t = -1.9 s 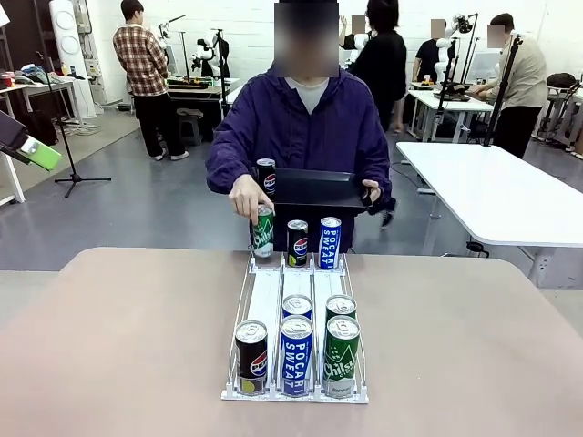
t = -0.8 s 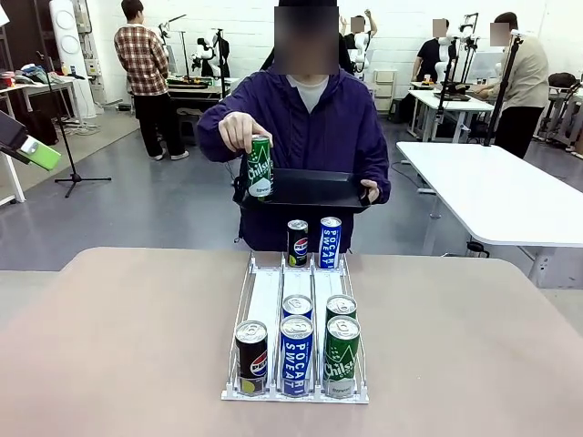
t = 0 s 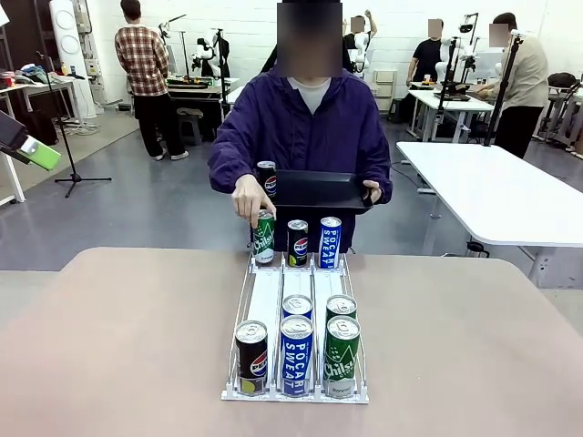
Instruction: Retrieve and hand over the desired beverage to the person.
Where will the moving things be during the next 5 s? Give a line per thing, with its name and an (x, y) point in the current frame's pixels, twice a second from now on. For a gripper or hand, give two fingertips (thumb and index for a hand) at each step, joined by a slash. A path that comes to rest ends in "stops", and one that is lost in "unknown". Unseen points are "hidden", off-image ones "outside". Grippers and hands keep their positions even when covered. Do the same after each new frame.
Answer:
black tray: (308, 192) (303, 193) (299, 194) (294, 195) (294, 195) (297, 194) (301, 191) (304, 188) stops
black Pepsi can: (267, 182) (263, 182) (259, 183) (255, 183) (255, 184) (257, 182) (262, 179) (264, 176) stops
hand on the left: (275, 215)/(254, 226) (261, 202)/(245, 215) (247, 188)/(236, 205) (232, 175)/(227, 194) (232, 175)/(227, 194) (235, 174)/(229, 193) (239, 170)/(233, 190) (242, 168)/(235, 187) stops
robot's right gripper: outside outside outside outside/(576, 200) (481, 251)/(427, 242) (453, 260)/(399, 251) (455, 258)/(400, 249) (410, 278)/(354, 271) (372, 303)/(318, 298) (373, 306)/(319, 301) (373, 307)/(320, 302)

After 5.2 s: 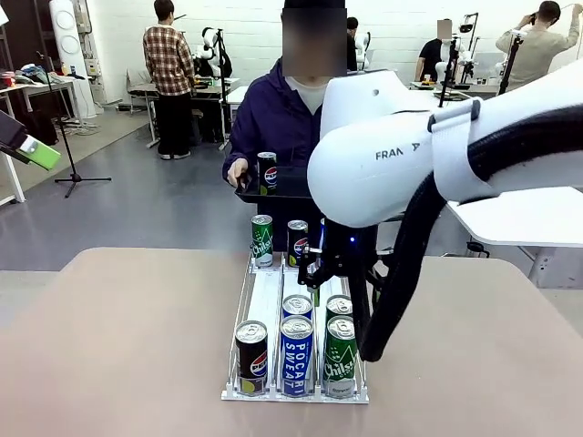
robot's right gripper: (373, 308)/(319, 304) (383, 324)/(329, 319) (382, 330)/(328, 324) (377, 330)/(323, 325) (377, 330)/(323, 325) (376, 330)/(321, 326) (373, 331)/(319, 326) (374, 330)/(319, 326) (376, 333)/(321, 330) (381, 338)/(327, 333) (379, 343)/(325, 339)

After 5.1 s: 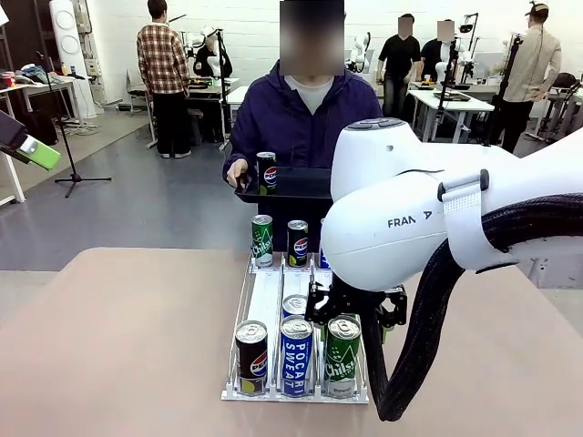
green Chilsung cider can: (340, 332) (342, 333) (343, 334) (363, 284) (361, 239) (348, 207) stops
black tray: (305, 186) (305, 186) (305, 186) (305, 184) (304, 182) (302, 181) (293, 195) (291, 222) (290, 227) stops
black Pepsi can: (267, 174) (267, 173) (267, 173) (267, 172) (265, 168) (259, 167) (244, 178) (237, 209) stops
hand on the left: (244, 167)/(237, 186) (245, 167)/(237, 185) (245, 167)/(238, 185) (245, 165)/(238, 184) (244, 162)/(237, 180) (239, 159)/(233, 179) (220, 168)/(214, 191) (207, 194)/(204, 220) (204, 198)/(202, 227) (204, 198)/(202, 226) (209, 195)/(205, 224)
hand on the right: outside outside outside outside outside (376, 171)/(380, 188) (377, 179)/(380, 200) (373, 198)/(376, 226) (373, 200)/(375, 229) (374, 201)/(378, 230) (379, 201)/(383, 231)
robot's right gripper: (379, 342)/(325, 338) (354, 346)/(342, 345) (363, 345)/(332, 344) (382, 306)/(343, 304) (383, 193)/(335, 190) (373, 186)/(326, 182) stops

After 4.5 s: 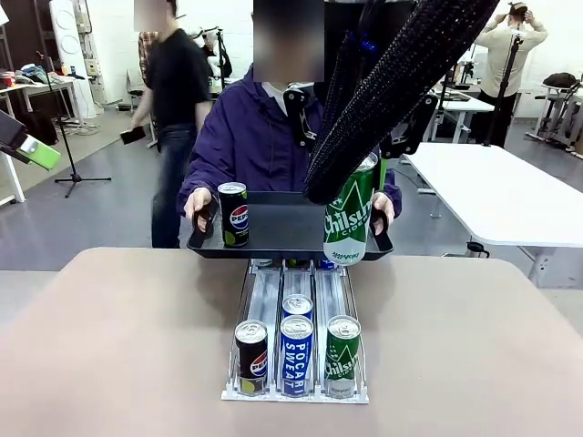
green Chilsung cider can: (351, 208) (351, 208) (344, 192) (340, 172) (339, 172) (337, 182) (336, 191) (337, 198) (340, 204) (342, 210) (342, 212)
hand on the left: (204, 198)/(202, 226) (209, 195)/(205, 224) (210, 194)/(207, 224) (210, 194)/(207, 223) (211, 193)/(207, 222) stops
robot's right gripper: (375, 187)/(327, 183) (375, 187)/(327, 183) (372, 182)/(326, 178) (359, 151)/(326, 144) (351, 170)/(322, 164) (349, 176)/(322, 170) (350, 179)/(323, 174) (352, 186)/(325, 181) (356, 193)/(329, 190) (365, 188)/(324, 185) (367, 186)/(320, 182)

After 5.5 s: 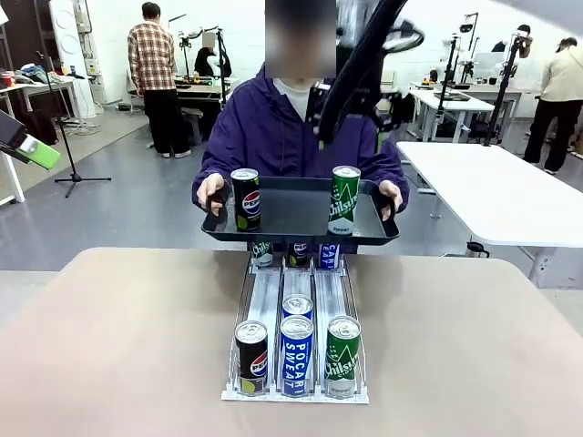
green Chilsung cider can: (343, 200) (368, 174) (407, 162) (436, 153) (446, 152) (455, 150) (475, 161) (497, 170) (509, 176) stops
black tray: (300, 211) (324, 188) (361, 180) (398, 174) (419, 174) (439, 175) (468, 185) (493, 193) (504, 198) stops
black Pepsi can: (247, 199) (279, 179) (338, 174) (396, 173) (431, 171) (467, 169) (497, 182) (523, 192) (535, 198) stops
hand on the left: (218, 183)/(215, 210) (244, 173)/(245, 194) (298, 177)/(303, 195) (358, 177)/(367, 192) (406, 182)/(413, 193) (453, 186)/(458, 193) (488, 200)/(492, 205) (515, 211)/(518, 218) (529, 215)/(530, 223) stops
hand on the right: (381, 187)/(385, 216) (387, 164)/(397, 188) (406, 154)/(415, 173) (415, 146)/(425, 159) (422, 149)/(430, 159) (429, 151)/(434, 158) (444, 162)/(449, 168) (463, 169)/(467, 175) (475, 175)/(476, 181) stops
robot's right gripper: (377, 150)/(327, 145) (424, 155)/(365, 148) (423, 149)/(364, 142) (421, 149)/(363, 142) (447, 107)/(406, 89) (497, 130)/(477, 118) (542, 139)/(520, 128) stops

